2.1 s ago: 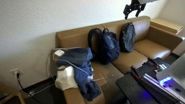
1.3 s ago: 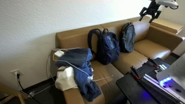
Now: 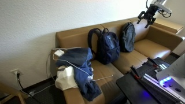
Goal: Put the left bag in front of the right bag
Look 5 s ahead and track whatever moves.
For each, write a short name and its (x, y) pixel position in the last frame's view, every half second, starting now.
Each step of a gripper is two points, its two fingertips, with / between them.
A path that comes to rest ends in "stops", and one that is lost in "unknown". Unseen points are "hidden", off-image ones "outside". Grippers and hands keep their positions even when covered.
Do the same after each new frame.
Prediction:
gripper: (145, 28)/(138, 24) (152, 22)/(145, 20) (138, 16)/(132, 15) (135, 15)/(130, 14) (125, 22)/(120, 22) (112, 23)/(107, 23) (112, 22)/(106, 22) (109, 30)/(102, 28) (108, 32)/(101, 30) (108, 32)/(102, 28) (105, 31)/(100, 27)

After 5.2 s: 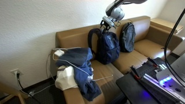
navy blue backpack: (106, 47) (107, 47) (108, 47) (112, 46) (121, 43) (131, 41) (143, 37) (144, 37) (140, 38) (137, 40) (139, 39)
gripper: (104, 31)/(101, 28) (104, 31)/(103, 30) (107, 31)/(106, 31) (114, 28)/(114, 28) (123, 24)/(122, 24) (136, 21)/(136, 21) (149, 15)/(149, 14) (163, 3)/(162, 2) outside (147, 21)/(147, 21) (144, 26)/(143, 26)

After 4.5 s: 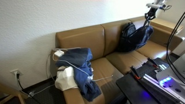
navy blue backpack: (137, 40) (139, 39) (142, 38) (143, 40) (143, 43) (142, 42) (136, 42) (133, 40) stops
gripper: (146, 23)/(146, 23) (144, 26)/(143, 26) (150, 22)/(149, 22) (153, 22)/(152, 22) (154, 24)/(154, 24) (149, 25)/(149, 25) (136, 27)/(136, 27) (129, 25)/(128, 25) (126, 25)/(125, 25) (127, 25)/(125, 25) (131, 23)/(127, 21)

